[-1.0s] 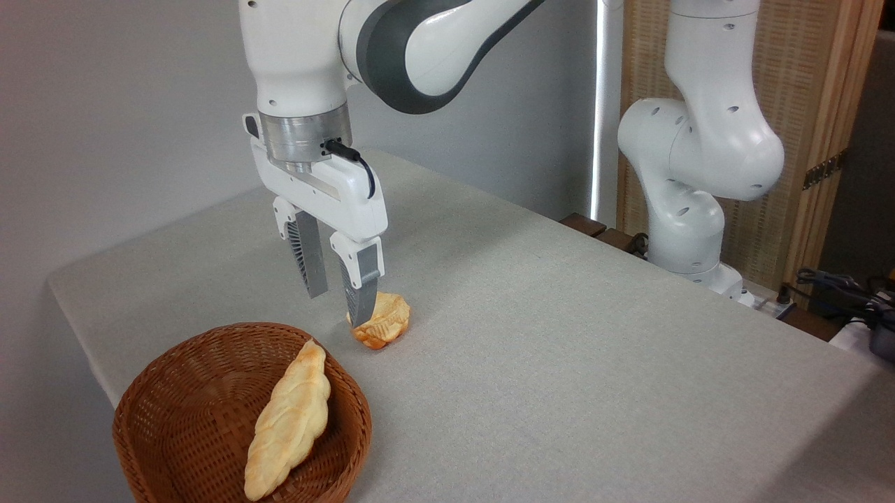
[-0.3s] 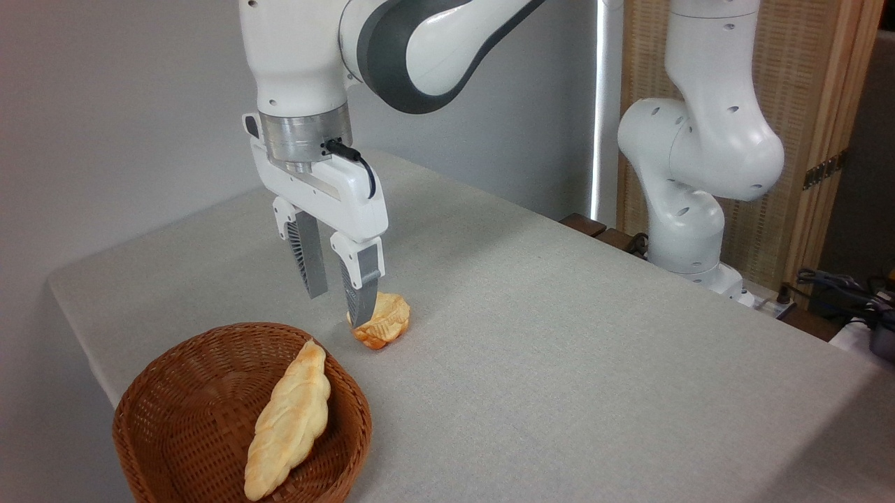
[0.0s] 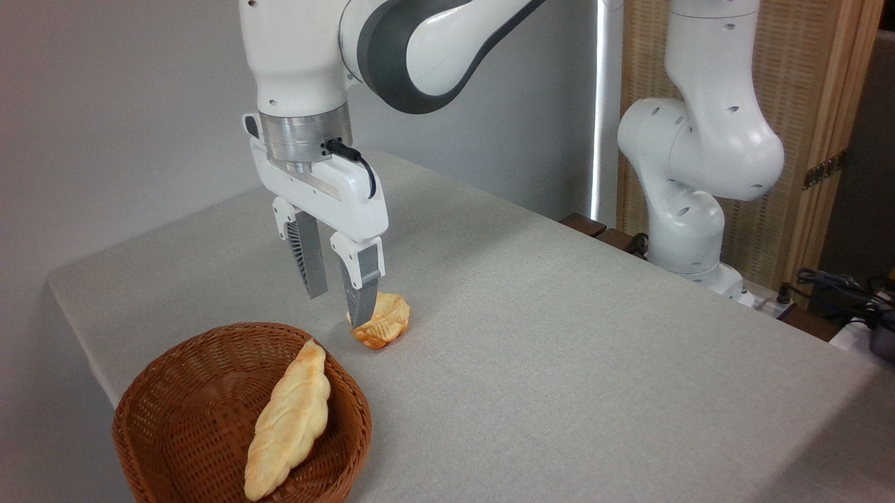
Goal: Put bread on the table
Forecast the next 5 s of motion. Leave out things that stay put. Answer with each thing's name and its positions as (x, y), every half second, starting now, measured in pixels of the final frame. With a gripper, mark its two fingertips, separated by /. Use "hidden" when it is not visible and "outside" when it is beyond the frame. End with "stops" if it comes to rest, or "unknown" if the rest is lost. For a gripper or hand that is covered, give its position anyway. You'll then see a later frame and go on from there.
long braided bread loaf: (288, 419) (288, 419) (288, 419) (287, 421) (280, 428) (278, 429) (278, 429) (269, 423) (260, 417) (256, 392) (256, 353)
gripper: (316, 295)/(358, 326) (274, 305)/(329, 334) (253, 361)/(303, 390) (266, 395)/(314, 424) (262, 405)/(309, 436) (266, 409)/(302, 430) (266, 409)/(301, 429) (256, 408)/(284, 423) (246, 406)/(267, 417) (243, 380)/(261, 390) (244, 338)/(263, 348)

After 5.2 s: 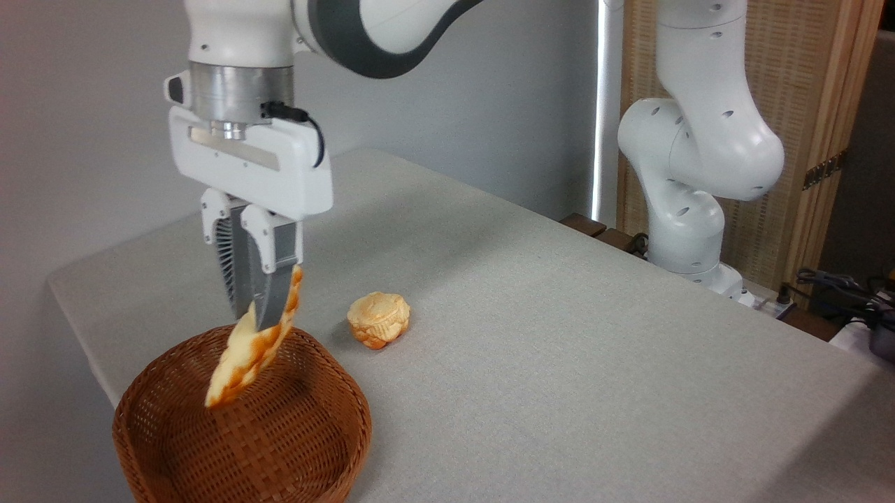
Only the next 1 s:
long braided bread loaf: (256, 338) (345, 321) (435, 305)
gripper: (245, 321)/(264, 331) (334, 307)/(352, 317) (422, 292)/(439, 303)

